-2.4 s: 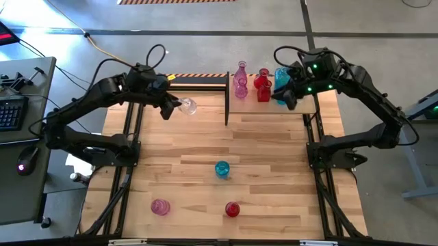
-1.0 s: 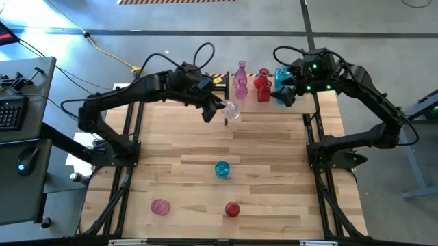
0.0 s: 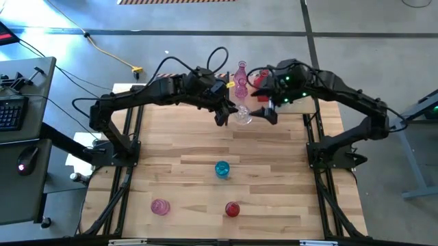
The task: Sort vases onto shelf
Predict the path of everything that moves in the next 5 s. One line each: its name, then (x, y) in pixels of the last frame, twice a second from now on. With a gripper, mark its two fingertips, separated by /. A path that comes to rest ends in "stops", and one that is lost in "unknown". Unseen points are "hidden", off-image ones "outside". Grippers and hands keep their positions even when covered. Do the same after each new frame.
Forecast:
clear glass vase: (242, 114) (242, 118) (242, 118) (242, 118) (242, 118) (242, 118) (243, 118) (248, 112) (275, 92) (299, 76) (315, 75)
robot's left gripper: (236, 107)/(238, 110) (237, 111)/(238, 114) (237, 111)/(238, 114) (237, 110)/(238, 114) (237, 108)/(239, 112) (237, 107)/(239, 111) (236, 106)/(239, 111) (236, 100)/(240, 107) (237, 95)/(242, 102) (235, 87)/(239, 94) (231, 78)/(235, 84)
robot's right gripper: (250, 114)/(252, 97) (240, 124)/(243, 107) (236, 127)/(240, 110) (236, 124)/(239, 111) (236, 123)/(239, 111) (236, 123)/(239, 111) (236, 124)/(239, 111) (244, 118)/(248, 106) (262, 99)/(269, 88) (290, 79)/(301, 69) (308, 75)/(321, 69)

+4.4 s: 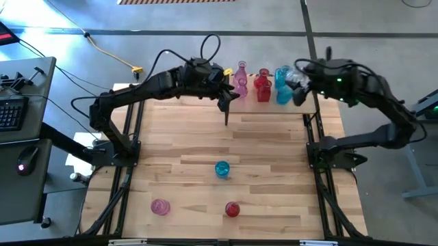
clear glass vase: (296, 77) (311, 74) (322, 82) (317, 90) (310, 97) (304, 101) stops
robot's left gripper: (235, 89)/(240, 95) (231, 78)/(236, 85) (229, 74)/(233, 80) stops
robot's right gripper: (286, 81)/(296, 71) (305, 75)/(317, 68) (318, 79)/(332, 75) (310, 91)/(322, 88) (301, 98)/(312, 95) (297, 100)/(308, 98) stops

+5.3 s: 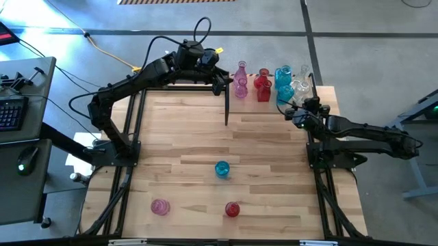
robot's right gripper: (294, 101)/(306, 100) (296, 100)/(308, 100) (296, 99)/(308, 99) (296, 99)/(310, 99) (297, 97)/(313, 98) (296, 95)/(314, 96) (298, 91)/(316, 92) (299, 86)/(317, 84) (302, 82)/(321, 78) (313, 91)/(330, 89) (315, 92)/(325, 92)

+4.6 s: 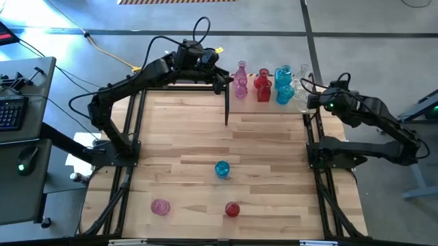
robot's right gripper: (314, 91)/(330, 90) (314, 91)/(322, 91) (311, 84)/(313, 85) (305, 81)/(305, 81) (302, 82)/(302, 82) (300, 84)/(300, 84) (299, 84)/(299, 84) (300, 84)/(300, 84) (302, 84)/(302, 84) (300, 80)/(300, 80) (296, 74)/(296, 74)

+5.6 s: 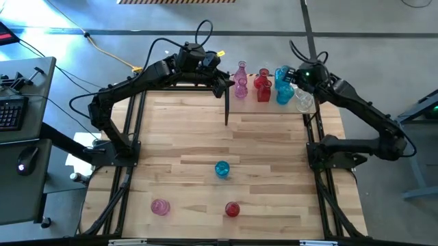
robot's right gripper: (294, 73)/(294, 73) (289, 73)/(289, 73) (295, 71)/(295, 71) (297, 70)/(297, 70) (298, 71)/(298, 71) (301, 70)/(301, 70) (302, 70)/(302, 70) (299, 71)/(299, 71) (289, 63)/(289, 63) (284, 65)/(284, 65) (287, 69)/(287, 69)

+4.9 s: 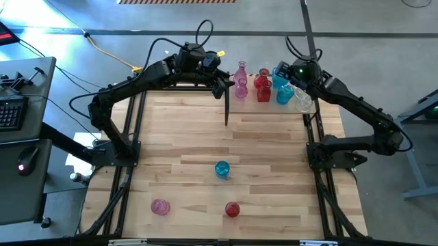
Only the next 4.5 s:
robot's right gripper: (286, 69)/(286, 69) (286, 68)/(286, 68) (283, 69)/(283, 69) (285, 69)/(285, 69) (293, 62)/(293, 62) (277, 67)/(277, 67) (275, 68)/(275, 68) (277, 71)/(277, 71) (279, 70)/(279, 70) (280, 67)/(280, 67)

